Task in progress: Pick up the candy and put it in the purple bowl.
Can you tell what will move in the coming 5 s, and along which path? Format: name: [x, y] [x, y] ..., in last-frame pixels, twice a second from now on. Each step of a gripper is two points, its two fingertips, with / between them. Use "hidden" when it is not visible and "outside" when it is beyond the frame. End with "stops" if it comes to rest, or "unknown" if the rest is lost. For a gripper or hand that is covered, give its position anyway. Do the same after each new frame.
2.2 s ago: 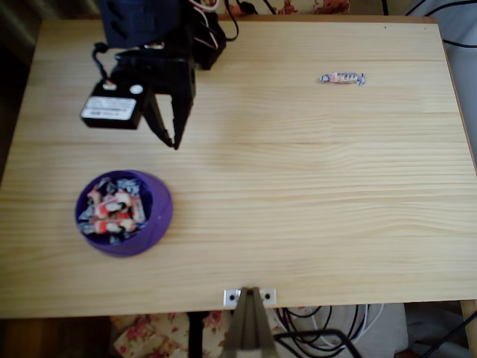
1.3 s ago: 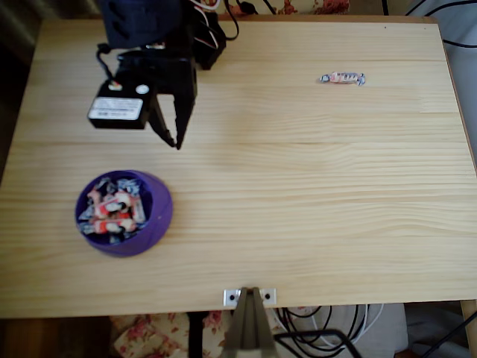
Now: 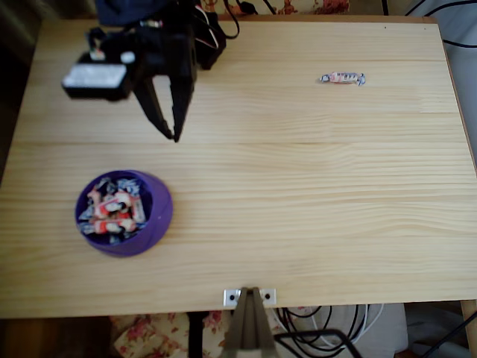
gripper: [175, 142]/[175, 142] [211, 119]/[211, 119] [278, 103]/[278, 103] [326, 64]/[326, 64] [358, 49]/[357, 66] [365, 49]/[366, 65] [355, 68]/[354, 84] [348, 65]/[348, 80] [353, 66]/[353, 79] [353, 72]/[352, 84] [351, 75]/[350, 86]

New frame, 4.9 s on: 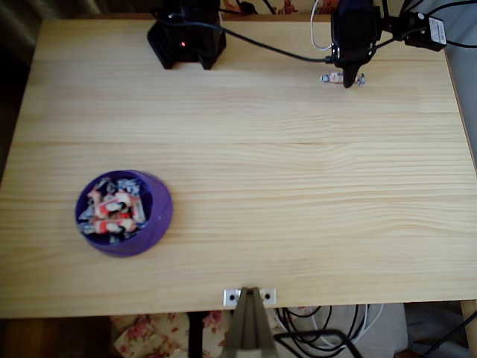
wrapped candy: [342, 78] [342, 75] [337, 96] [281, 139] [184, 182] [123, 200] [98, 206] [101, 200] stops
gripper: [351, 75]/[350, 86] [348, 75]/[348, 82] [348, 91]/[346, 98] [310, 152]/[302, 158] [184, 196]/[171, 198] [125, 210]/[113, 211] [109, 210]/[97, 210] [104, 204]/[87, 204] [123, 207]/[100, 208] [145, 177]/[145, 177] [166, 150]/[166, 150]

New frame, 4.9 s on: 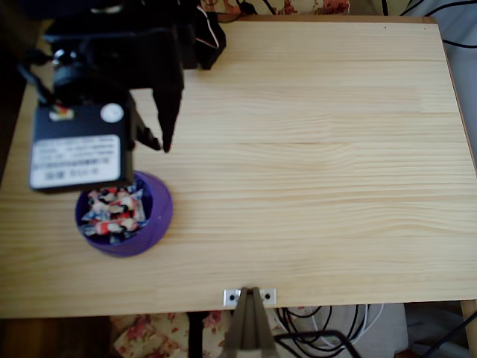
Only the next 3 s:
gripper: [164, 152]/[164, 152] [171, 130]/[171, 130] [174, 126]/[174, 126] [187, 133]/[187, 133] stops

